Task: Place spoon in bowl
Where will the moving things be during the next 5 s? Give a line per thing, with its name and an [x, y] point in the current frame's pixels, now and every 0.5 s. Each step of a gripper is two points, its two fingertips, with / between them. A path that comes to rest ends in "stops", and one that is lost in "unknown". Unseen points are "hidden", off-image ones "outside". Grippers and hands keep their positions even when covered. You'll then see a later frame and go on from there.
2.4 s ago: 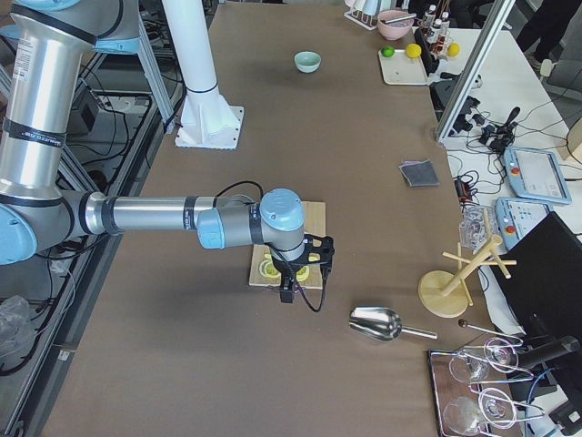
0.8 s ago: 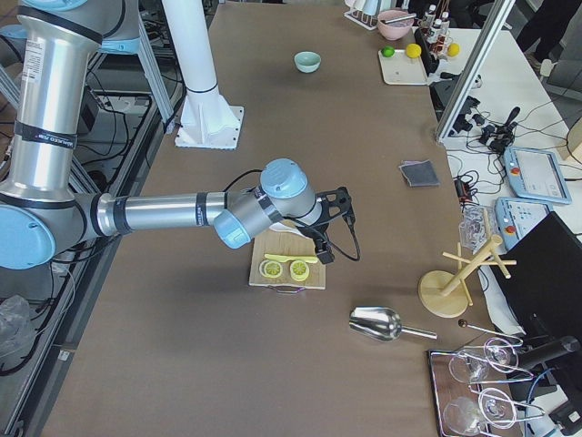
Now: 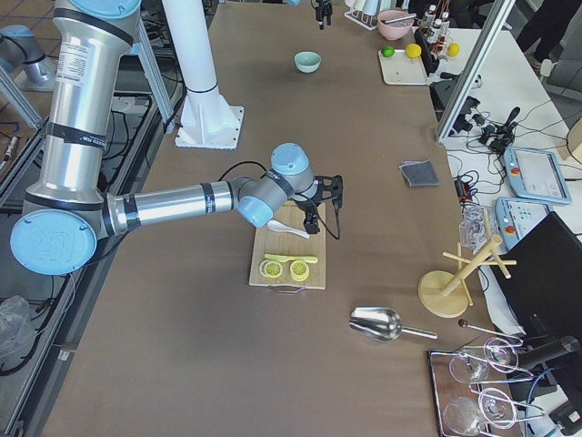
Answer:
mint green bowl: [307, 62] [307, 62] [308, 62] [314, 73] [313, 89] [302, 116] [298, 125] stops
robot's left gripper: [330, 24]/[323, 29] [318, 49]/[312, 53] [313, 60]/[311, 62] [316, 66]/[316, 67] [321, 89]/[321, 89] [307, 116]/[307, 117] [307, 118]/[305, 121] [335, 66]/[330, 71] [345, 18]/[338, 23] [343, 13]/[335, 17] [343, 12]/[335, 17]
robot's right gripper: [318, 205]/[317, 231] [311, 200]/[308, 224] [311, 199]/[308, 224] [311, 199]/[308, 223] [312, 199]/[309, 223] [312, 198]/[309, 223] [312, 198]/[309, 222] [310, 199]/[307, 223] [301, 208]/[296, 231] [297, 219]/[290, 237] [297, 222]/[291, 237]

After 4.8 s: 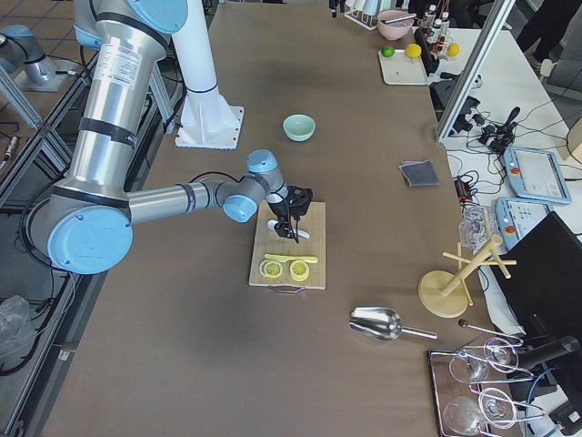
white spoon: [287, 229] [287, 229] [294, 203] [302, 174] [306, 152] [305, 142] [303, 133] stops
robot's left gripper: [342, 12]/[335, 17] [342, 12]/[335, 17] [342, 12]/[335, 17] [342, 12]/[335, 17] [341, 13]/[334, 17] [340, 13]/[333, 18] [340, 13]/[333, 18] [340, 13]/[333, 18] [342, 0]/[336, 6] outside outside
robot's right gripper: [297, 221]/[291, 238] [296, 226]/[292, 236] [295, 227]/[293, 231] [306, 193]/[305, 197] [312, 144]/[310, 146] [312, 125]/[310, 127] [311, 126]/[307, 129] [322, 112]/[311, 124] [342, 133]/[338, 147] [344, 183]/[349, 203] [322, 231]/[327, 258]

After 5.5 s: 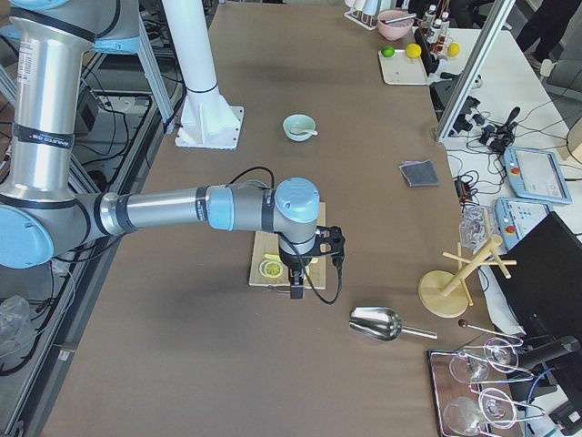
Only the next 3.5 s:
robot's right gripper: [294, 262]/[295, 294] [278, 273]/[276, 306] [275, 271]/[273, 304] stops

